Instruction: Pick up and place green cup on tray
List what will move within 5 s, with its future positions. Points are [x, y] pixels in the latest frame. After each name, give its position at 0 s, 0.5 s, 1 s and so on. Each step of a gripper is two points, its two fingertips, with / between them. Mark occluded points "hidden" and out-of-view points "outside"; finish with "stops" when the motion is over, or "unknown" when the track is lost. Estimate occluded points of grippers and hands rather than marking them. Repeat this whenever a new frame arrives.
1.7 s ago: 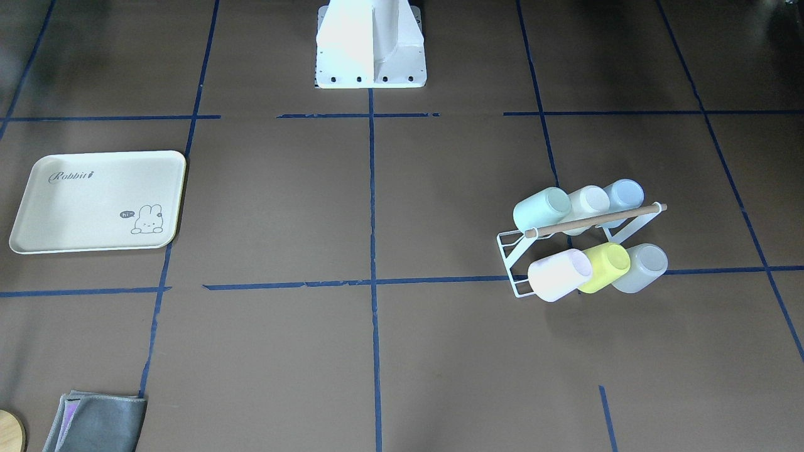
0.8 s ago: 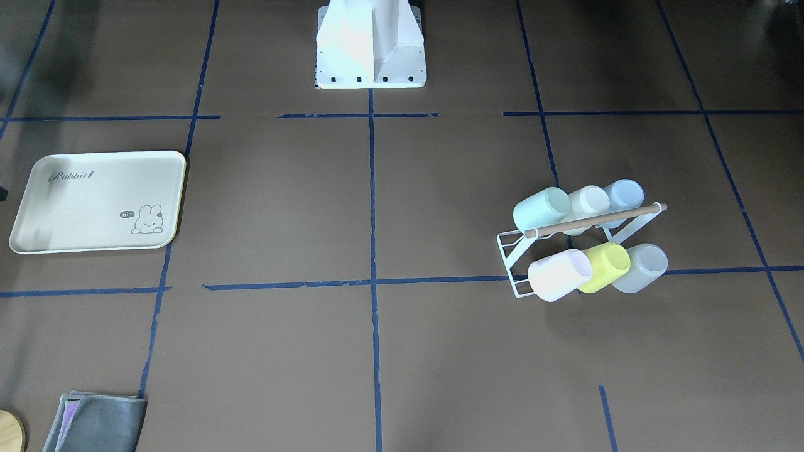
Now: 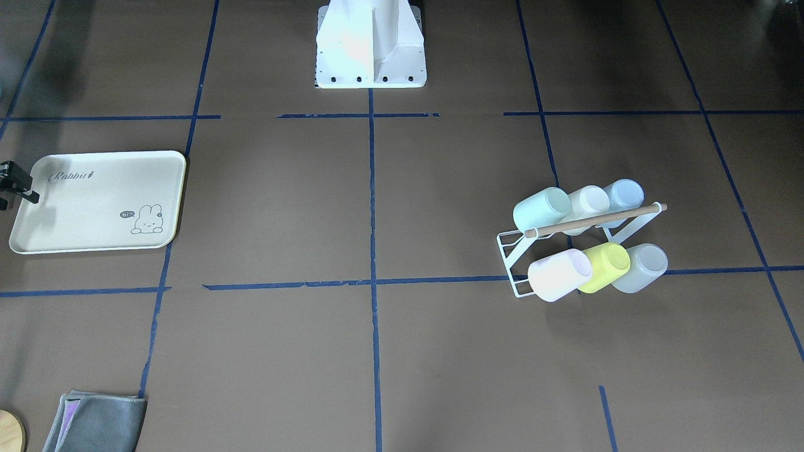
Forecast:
white rabbit tray: [98, 201] [103, 197] [109, 194] [124, 198] [155, 209] [241, 211] [327, 214] [350, 209] [361, 203] [368, 199] [367, 199]
robot's right gripper: [34, 196]/[4, 202] [32, 200]/[20, 203] [30, 201]/[27, 202] [38, 198]/[36, 198] [70, 206]/[68, 207] [166, 219]/[165, 219] [262, 214]/[260, 214] [296, 202]/[294, 203] [297, 199]/[295, 199] [293, 200]/[291, 200] [299, 200]/[278, 204]

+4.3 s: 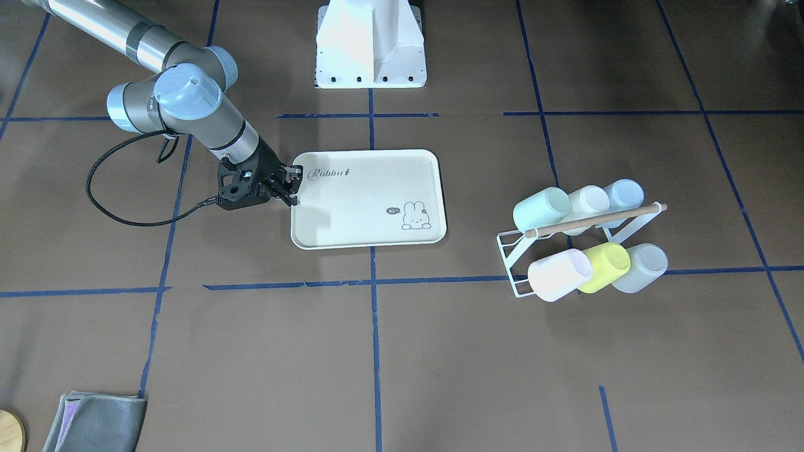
robot's left gripper: outside outside outside outside outside outside outside outside [757, 233]/[701, 195] [621, 195]/[579, 159] [582, 189]/[561, 157]
robot's right gripper: [294, 200]/[292, 200] [297, 199]/[284, 202] [284, 208]/[243, 213] [169, 229]/[114, 240] outside outside outside stops

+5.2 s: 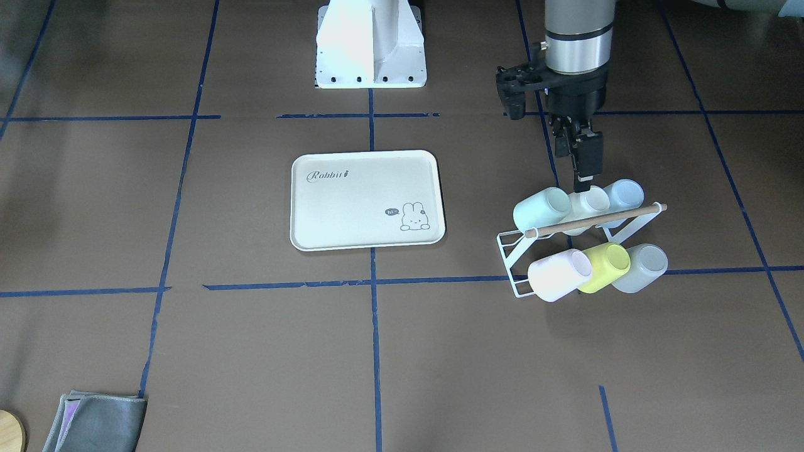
pale green cup: [541, 210] [541, 210] [541, 210] [541, 210] [541, 210] [541, 210] [544, 210] [547, 211] [548, 212] [549, 211] [560, 193]
robot's left gripper: [578, 191]/[570, 160] [569, 184]/[583, 154] [544, 183]/[569, 155] [536, 194]/[563, 165] [533, 211]/[559, 183] [537, 218]/[561, 190] [532, 232]/[555, 206] [532, 237]/[553, 212] [534, 237]/[550, 218] [537, 233]/[551, 217] [544, 226]/[558, 209]

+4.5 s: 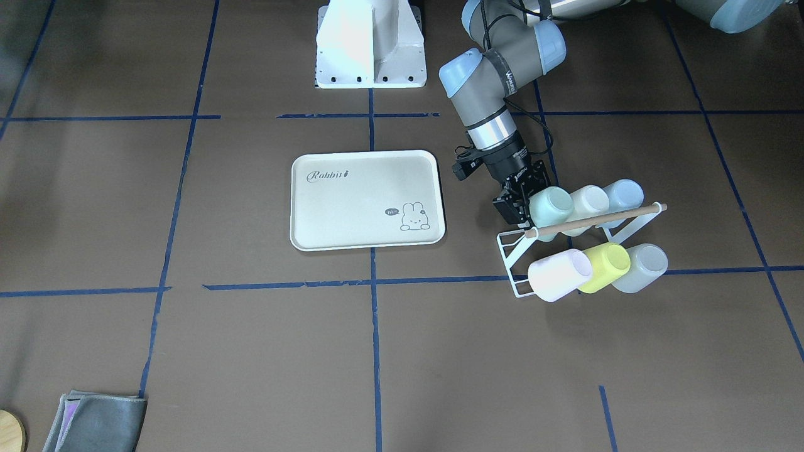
pale green cup: [549, 212] [560, 194] [571, 175] [582, 157] [564, 150] [509, 152] [450, 158] [421, 178] [399, 189] [384, 196] [383, 198]
robot's left gripper: [537, 234]/[551, 217] [544, 226]/[558, 210] [560, 211]/[574, 196] [566, 185]/[578, 173] [538, 171]/[534, 160] [497, 166]/[476, 155] [449, 182]/[423, 167] [426, 198]/[401, 182] [399, 214]/[374, 197] [389, 216]/[364, 199] [389, 216]/[364, 198]

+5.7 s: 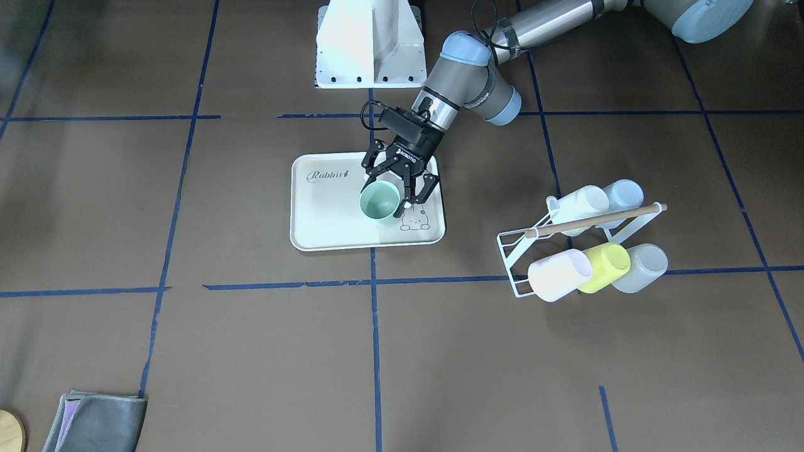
robot's left gripper: [394, 217]/[364, 196] [393, 216]/[364, 196] [383, 206]/[355, 185] [382, 201]/[350, 175] [375, 188]/[341, 159] [413, 196]/[378, 165] [482, 186]/[445, 156] [607, 189]/[564, 160] [790, 208]/[726, 180] outside outside

